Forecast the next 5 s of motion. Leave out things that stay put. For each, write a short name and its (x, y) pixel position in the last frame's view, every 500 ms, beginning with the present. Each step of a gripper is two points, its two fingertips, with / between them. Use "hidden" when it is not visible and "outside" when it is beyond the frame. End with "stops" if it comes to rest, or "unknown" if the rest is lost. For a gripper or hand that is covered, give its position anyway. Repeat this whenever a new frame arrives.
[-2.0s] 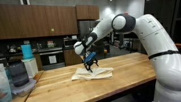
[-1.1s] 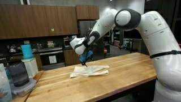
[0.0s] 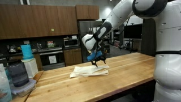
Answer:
cream cloth bag: (90, 71) (90, 71) (90, 71) (90, 71) (90, 71) (90, 71) (89, 71) (89, 71) (89, 69) (90, 66) (84, 66)
gripper: (105, 64)/(98, 67) (108, 67)/(101, 69) (110, 69)/(102, 71) (109, 70)/(101, 70) (111, 71)/(103, 70) (111, 72)/(103, 71) (107, 73)/(103, 72) (104, 71)/(103, 71) (104, 66)/(103, 66) (101, 57)/(101, 57) (92, 55)/(91, 55)

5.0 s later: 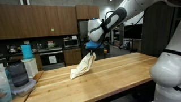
cream cloth bag: (84, 66) (77, 69) (83, 69) (90, 67) (94, 65) (80, 73) (74, 80) (83, 76) (83, 75) stops
gripper: (92, 55)/(91, 55) (87, 56)/(86, 56) (92, 58)/(91, 58) (102, 57)/(102, 57) (103, 49)/(102, 49) (89, 59)/(89, 59) (88, 66)/(88, 66) (95, 62)/(95, 63) (105, 59)/(104, 60) (106, 52)/(106, 52) (90, 58)/(90, 58)

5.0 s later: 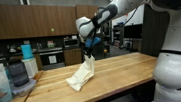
cream cloth bag: (82, 74) (88, 73) (93, 72) (99, 70) (100, 65) (94, 62) (92, 62) (89, 72) (85, 83) (86, 81) (88, 79)
gripper: (90, 58)/(90, 58) (87, 68)/(87, 68) (97, 63)/(97, 63) (108, 58)/(108, 58) (105, 49)/(105, 49) (97, 45)/(96, 45) (93, 46)/(92, 47) (90, 55)/(90, 56) (90, 63)/(90, 64) (92, 64)/(92, 64) (94, 62)/(94, 62)

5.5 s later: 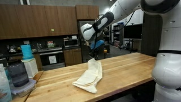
gripper: (97, 59)/(96, 60) (96, 58)/(92, 61) (91, 61)/(86, 65) (92, 64)/(88, 67) (94, 64)/(93, 68) (102, 61)/(103, 64) (104, 61)/(105, 64) (97, 65)/(99, 69) (91, 73)/(95, 77) (89, 79)/(94, 83) (86, 84)/(91, 87)

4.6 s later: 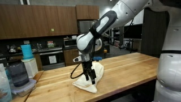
cream cloth bag: (90, 78) (90, 78) (90, 78) (90, 78) (90, 78) (89, 78) (87, 79) (80, 77) (81, 72) (91, 73) (96, 73)
gripper: (88, 81)/(94, 84) (85, 84)/(91, 87) (86, 84)/(91, 87) (88, 84)/(92, 87) (89, 86)/(90, 87) (90, 86)/(90, 86) (84, 84)/(84, 84) (71, 73)/(71, 74) (72, 62)/(72, 62) (86, 68)/(86, 68) (99, 77)/(99, 77)

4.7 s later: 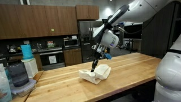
cream cloth bag: (96, 74) (96, 73) (97, 72) (97, 71) (99, 66) (104, 62) (112, 67) (118, 73) (109, 77) (92, 83) (92, 83)
gripper: (92, 72)/(92, 72) (99, 77)/(99, 77) (99, 76)/(99, 76) (95, 66)/(95, 66) (95, 57)/(95, 57) (100, 51)/(100, 51) (110, 60)/(110, 60) (110, 69)/(110, 69) (94, 71)/(94, 71) (78, 74)/(77, 75) (74, 75)/(72, 78)

